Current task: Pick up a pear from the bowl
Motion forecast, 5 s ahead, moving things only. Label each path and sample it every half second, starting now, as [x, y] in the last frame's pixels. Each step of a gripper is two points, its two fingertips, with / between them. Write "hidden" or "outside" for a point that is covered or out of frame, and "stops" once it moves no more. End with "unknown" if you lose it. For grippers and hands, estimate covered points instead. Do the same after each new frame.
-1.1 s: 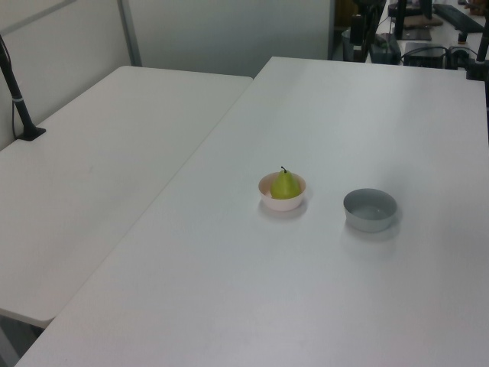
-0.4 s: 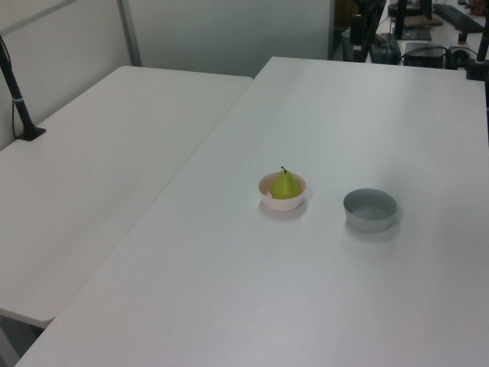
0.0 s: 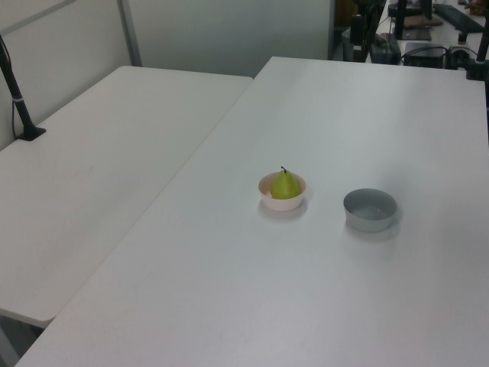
gripper: [369, 44]/[358, 60] [369, 44]/[358, 60] [368, 47]/[357, 62] [353, 63]/[345, 79] [317, 111]/[312, 129] [301, 148]/[297, 168] [292, 166]/[288, 186] [290, 173]/[287, 193] [290, 175]/[286, 196] [290, 179]/[287, 198] [286, 178]/[283, 195]

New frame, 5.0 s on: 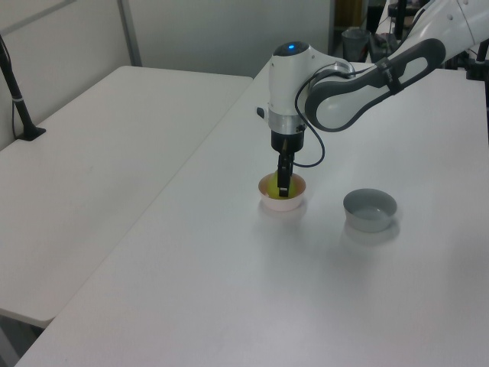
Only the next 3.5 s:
green pear: [281, 186] [279, 165] [289, 138] [301, 123] [299, 142] [293, 148] stops
gripper: [287, 178]/[284, 196] [285, 156]/[282, 173] [295, 131]/[290, 147] [309, 115]/[305, 130] [305, 135]/[300, 150] [299, 141]/[294, 157] [298, 132]/[293, 150] [322, 88]/[315, 105]

